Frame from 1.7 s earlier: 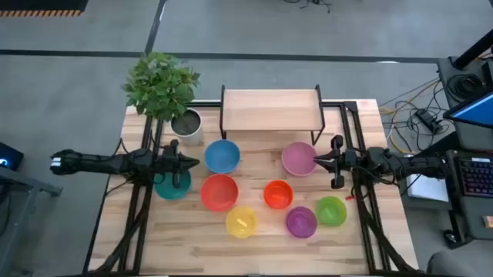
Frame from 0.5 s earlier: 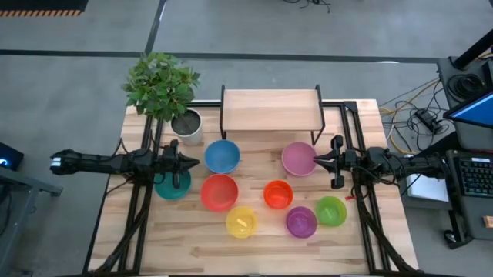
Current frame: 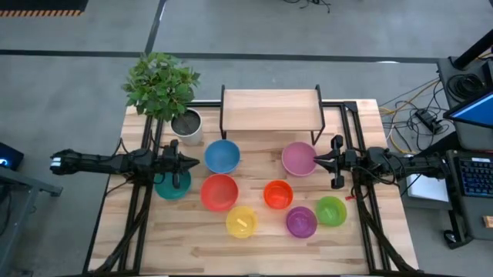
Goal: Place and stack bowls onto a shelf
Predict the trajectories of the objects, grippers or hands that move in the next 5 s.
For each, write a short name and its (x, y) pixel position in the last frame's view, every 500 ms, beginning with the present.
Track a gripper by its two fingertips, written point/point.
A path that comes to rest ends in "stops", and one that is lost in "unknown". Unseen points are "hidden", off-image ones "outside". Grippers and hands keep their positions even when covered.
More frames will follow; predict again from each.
robot's left gripper: (199, 161)/(199, 161) (199, 161)/(199, 161) (194, 152)/(194, 152) (186, 146)/(186, 146) (183, 147)/(183, 147) (185, 148)/(185, 148) (184, 145)/(184, 145) stops
robot's right gripper: (311, 162)/(311, 160) (311, 161)/(311, 160) (315, 156)/(315, 155) (308, 155)/(308, 154) (297, 158)/(297, 157) (281, 166)/(281, 165) (267, 182)/(267, 181) (263, 183)/(263, 182) (268, 180)/(268, 179) (270, 184)/(270, 178) (272, 186)/(271, 180)

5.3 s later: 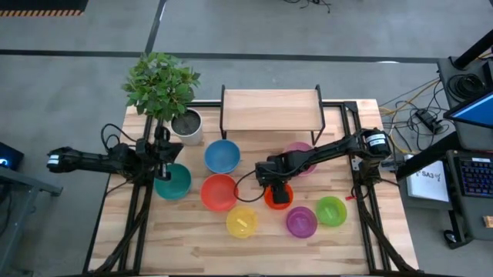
orange bowl: (278, 195) (266, 184) (253, 173) (246, 105) (244, 109) stops
robot's right gripper: (271, 187)/(270, 183) (270, 186)/(270, 186) (252, 157)/(252, 157) (255, 98)/(255, 98) (253, 102)/(253, 102) (249, 101)/(253, 99) (251, 91)/(257, 88) (261, 133)/(265, 127) (273, 173)/(278, 166) (278, 185)/(281, 178) (258, 196)/(257, 187)

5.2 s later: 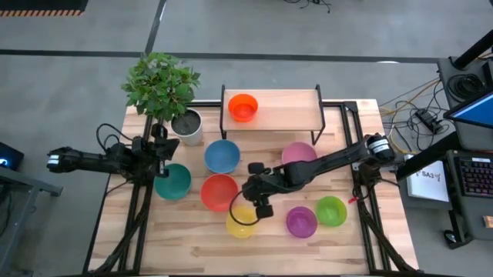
red bowl: (220, 193) (220, 193) (220, 193) (221, 191) (220, 186) (251, 146) (281, 111) (291, 102) stops
robot's right gripper: (246, 198)/(244, 189) (237, 201)/(233, 194) (239, 199)/(234, 193) (237, 196)/(236, 195) (236, 197)/(236, 197) (251, 161)/(251, 161) (287, 128)/(287, 128) (293, 117)/(293, 117) (295, 117)/(295, 117) (295, 120)/(295, 114) (285, 121)/(286, 116)

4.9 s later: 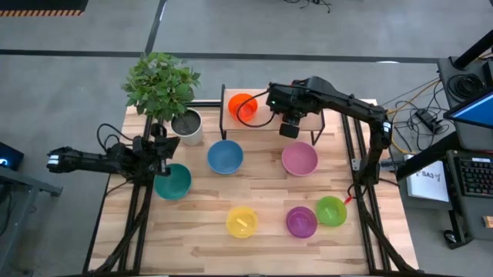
blue bowl: (225, 157) (225, 157) (225, 157) (225, 157) (225, 157) (225, 157) (225, 157) (230, 158) (254, 153) (271, 121) (286, 100)
robot's left gripper: (179, 138)/(179, 138) (191, 151)/(191, 151) (212, 176)/(212, 176) (222, 188)/(222, 188) (230, 185)/(231, 186) (230, 169)/(231, 177) (229, 171)/(230, 178) (236, 180)/(236, 181) (252, 173)/(252, 173) (270, 138)/(270, 138) (284, 118)/(284, 118)
robot's right gripper: (288, 116)/(289, 111) (277, 161)/(276, 156) (285, 198)/(284, 194) (291, 200)/(290, 196) (297, 200)/(296, 196) (298, 209)/(297, 206) stops

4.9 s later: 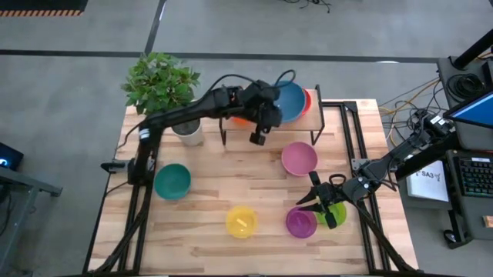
blue bowl: (285, 102) (289, 92) (290, 94) stops
robot's left gripper: (281, 121)/(281, 121) (287, 112)/(287, 112) (287, 107)/(287, 107) (288, 104)/(287, 110) (284, 99)/(283, 108) (268, 120)/(267, 125) (248, 140)/(248, 144) (227, 140)/(226, 144) (227, 142)/(227, 146) (228, 148)/(227, 152) (218, 149)/(218, 153)
robot's right gripper: (298, 209)/(297, 206) (298, 209)/(297, 206) (298, 209)/(297, 205) (298, 209)/(297, 205) (295, 195)/(294, 191) (285, 168)/(285, 167) (284, 130)/(284, 130) (294, 99)/(294, 99) (287, 103)/(287, 103) (290, 111)/(290, 111) (282, 147)/(282, 147)

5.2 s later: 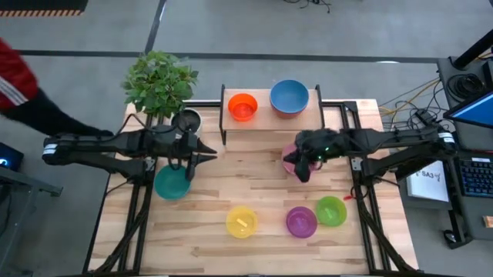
yellow bowl: (242, 222) (242, 222) (242, 222) (242, 222) (242, 222) (241, 222) (241, 198) (239, 158) (238, 118) (239, 102) (240, 101)
robot's left gripper: (217, 153)/(217, 157) (222, 167)/(222, 170) (226, 199)/(226, 203) (235, 205)/(234, 215) (238, 205)/(239, 213) (239, 210)/(239, 210) (246, 189)/(246, 189) (242, 125)/(242, 125) (231, 94)/(231, 94) (231, 90)/(231, 90) (232, 86)/(233, 88)
robot's right gripper: (283, 159)/(283, 159) (273, 192)/(273, 192) (268, 204)/(268, 204) (272, 215)/(272, 215) (278, 203)/(278, 203) stops

